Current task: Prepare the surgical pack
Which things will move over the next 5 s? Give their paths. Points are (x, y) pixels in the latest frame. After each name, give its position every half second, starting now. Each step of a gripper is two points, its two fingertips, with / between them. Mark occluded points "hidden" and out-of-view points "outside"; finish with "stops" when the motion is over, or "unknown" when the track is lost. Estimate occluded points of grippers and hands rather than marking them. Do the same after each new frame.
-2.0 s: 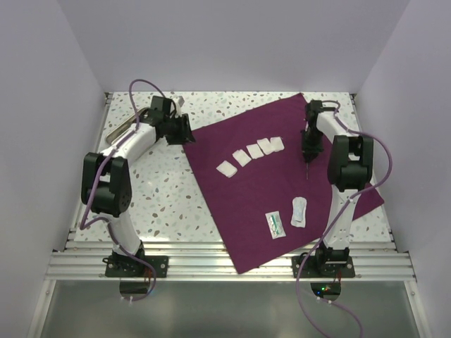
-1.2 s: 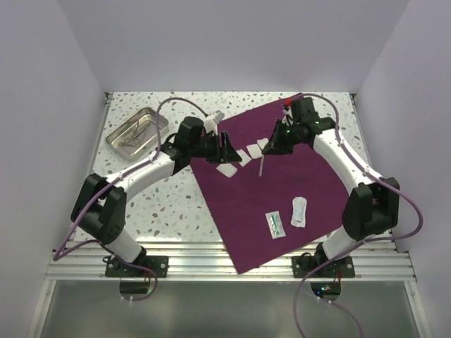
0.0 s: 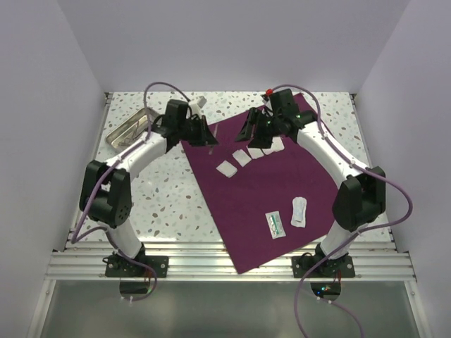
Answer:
thin metal instrument: (214, 139) (146, 122) (142, 135) (142, 134) hidden hidden (142, 134) stops
white gauze pad: (277, 144) (277, 144) (277, 144) (277, 144) (277, 144) (277, 144) (277, 144) (277, 144) (273, 142) (265, 139) (265, 141)
robot's left gripper: (217, 143)/(217, 143) (148, 118)/(148, 118) (139, 134)/(143, 134) (137, 131)/(146, 131) (189, 151)/(198, 151) (201, 164)/(210, 163) (205, 165)/(213, 164) (206, 164)/(214, 163) stops
robot's right gripper: (236, 140)/(248, 146) (245, 158)/(258, 161) (252, 141)/(264, 144) (267, 142)/(278, 146) (273, 141)/(284, 144) (274, 140)/(284, 142) (275, 141)/(283, 142) (279, 142)/(280, 142) (279, 139)/(279, 139) (269, 136)/(269, 136) (268, 142)/(268, 142)

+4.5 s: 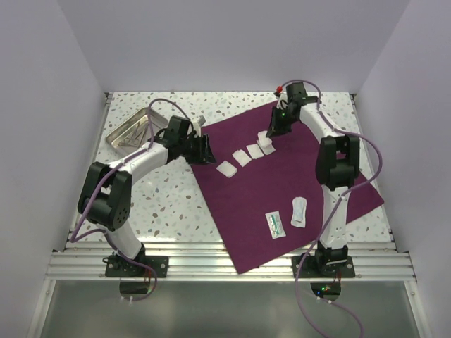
white gauze pad: (264, 139) (265, 142) (266, 145) (266, 146) (266, 146) (266, 146) (267, 146) (268, 145) (262, 143) (254, 152) (254, 150)
white gauze pad: (266, 146) (266, 146) (266, 146) (266, 146) (266, 146) (266, 146) (266, 146) (267, 145) (262, 144) (254, 153) (254, 151)
robot's right gripper: (268, 136)/(268, 136) (268, 142)/(268, 142) (267, 143)/(270, 144) (266, 144)/(273, 145) (266, 144)/(273, 144) (266, 143)/(274, 144) (266, 145)/(270, 145) (271, 144)/(271, 144) (265, 140)/(265, 140) (257, 150)/(257, 150) (257, 148)/(257, 148)

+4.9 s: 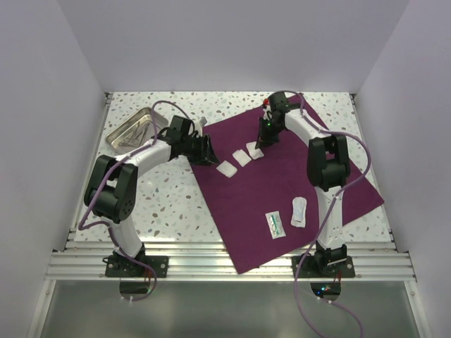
white gauze pad: (254, 150) (255, 151) (255, 151) (253, 149) (248, 145) (244, 141) (239, 141) (233, 146) (228, 153) (226, 149) (202, 136)
white gauze pad: (254, 151) (255, 151) (255, 151) (253, 149) (248, 145) (244, 141) (239, 142) (233, 147) (228, 153) (226, 150) (202, 137)
white gauze pad: (255, 151) (255, 151) (255, 151) (253, 149) (248, 145) (244, 142) (239, 143) (233, 147) (228, 153) (226, 151) (203, 137)
robot's left gripper: (211, 164)/(219, 162) (211, 164)/(219, 162) (211, 164)/(219, 163) (212, 164)/(219, 162) (213, 161)/(221, 159) (223, 152)/(230, 148) (227, 150)/(232, 144) (225, 154)/(231, 149) (225, 153)/(231, 148) (227, 151)/(229, 150) (201, 134)/(201, 134)
robot's right gripper: (257, 148)/(257, 148) (255, 149)/(264, 150) (255, 151)/(264, 152) (254, 152)/(259, 152) (256, 147)/(256, 147) (252, 142)/(252, 142) (236, 146)/(236, 147) (235, 144)/(235, 145) (230, 153)/(230, 153) (230, 152)/(231, 152) (231, 146)/(243, 149)

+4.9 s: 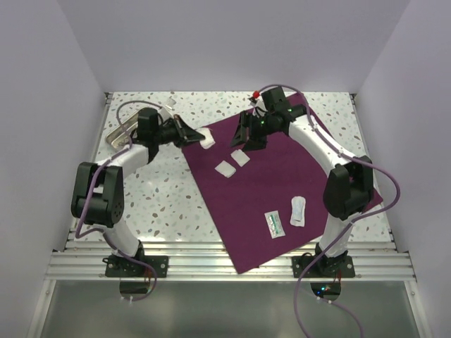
white gauze pad: (206, 137) (172, 125) (157, 122) (154, 124) stops
white gauze pad: (206, 138) (172, 126) (157, 122) (154, 124) stops
white gauze pad: (206, 139) (172, 126) (157, 122) (155, 125) stops
white gauze pad: (240, 158) (240, 158) (240, 158) (240, 158) (240, 158) (240, 158) (240, 158) (239, 158) (235, 157) (221, 158) (225, 167)
robot's left gripper: (204, 137)/(204, 137) (161, 117)/(161, 117) (155, 118)/(155, 118) (152, 125)/(156, 120) (143, 128)/(151, 120) (156, 133)/(164, 126) (165, 149)/(173, 142) stops
robot's right gripper: (231, 146)/(242, 150) (239, 152)/(252, 155) (242, 153)/(255, 156) (239, 151)/(252, 154) (241, 153)/(255, 154) (245, 155)/(254, 155) (243, 156)/(249, 156) (244, 157)/(245, 157) (238, 154)/(238, 154) (224, 155)/(224, 155) (226, 165)/(226, 165)

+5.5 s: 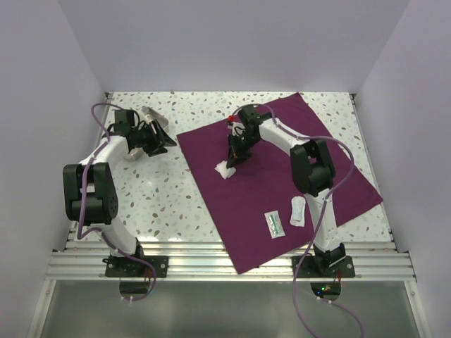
white gauze pad: (225, 169) (225, 169) (225, 169) (225, 169) (225, 169) (224, 167) (219, 159) (214, 152) (210, 145) (208, 146) (204, 146)
white gauze pad: (225, 169) (225, 169) (225, 169) (225, 169) (225, 169) (223, 168) (219, 160) (214, 153) (210, 146) (208, 147) (204, 146)
robot's left gripper: (168, 150)/(176, 144) (168, 150)/(176, 144) (168, 150)/(176, 144) (168, 149)/(176, 143) (168, 149)/(177, 143) (173, 154)/(181, 147) (197, 157)/(201, 148) (206, 151)/(209, 140) (207, 151)/(210, 140) (209, 147)/(211, 140) (207, 143)/(207, 143)
robot's right gripper: (228, 167)/(228, 167) (230, 167)/(230, 167) (228, 165)/(233, 165) (230, 167)/(237, 166) (230, 170)/(234, 170) (228, 168)/(228, 168) (220, 148)/(220, 148) (215, 145)/(215, 145) (213, 142)/(213, 142) (211, 146)/(211, 147) (210, 145)/(216, 149)

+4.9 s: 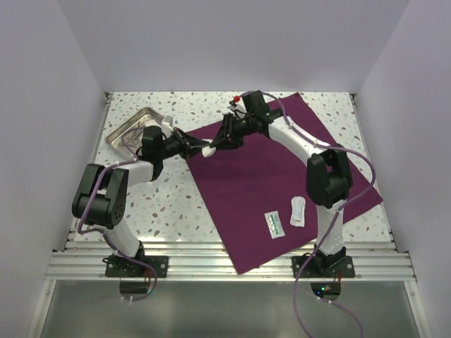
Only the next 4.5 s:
white gauze pad: (208, 148) (170, 131) (149, 133) (144, 135) (144, 135) (144, 135) hidden (144, 135) stops
white gauze pad: (208, 149) (170, 132) (149, 134) (144, 135) (144, 135) (144, 135) hidden (144, 135) stops
long white packet: (298, 211) (298, 211) (298, 211) (298, 211) (298, 211) (298, 211) (298, 211) (298, 211) (296, 207) (281, 183)
robot's left gripper: (209, 143)/(209, 143) (162, 121)/(162, 121) (148, 128)/(148, 128) (141, 132)/(145, 126) (129, 135)/(136, 126) (147, 132)/(156, 124) (190, 148)/(201, 143) (211, 161)/(222, 158) (229, 167)/(239, 165) (255, 173)/(265, 172)
robot's right gripper: (211, 146)/(214, 149) (228, 149)/(238, 153) (244, 152)/(255, 156) (254, 159)/(266, 162) (297, 196)/(309, 200) (293, 202)/(312, 208) (288, 207)/(304, 210) (290, 209)/(306, 211) (294, 207)/(300, 208) (277, 171)/(284, 173)

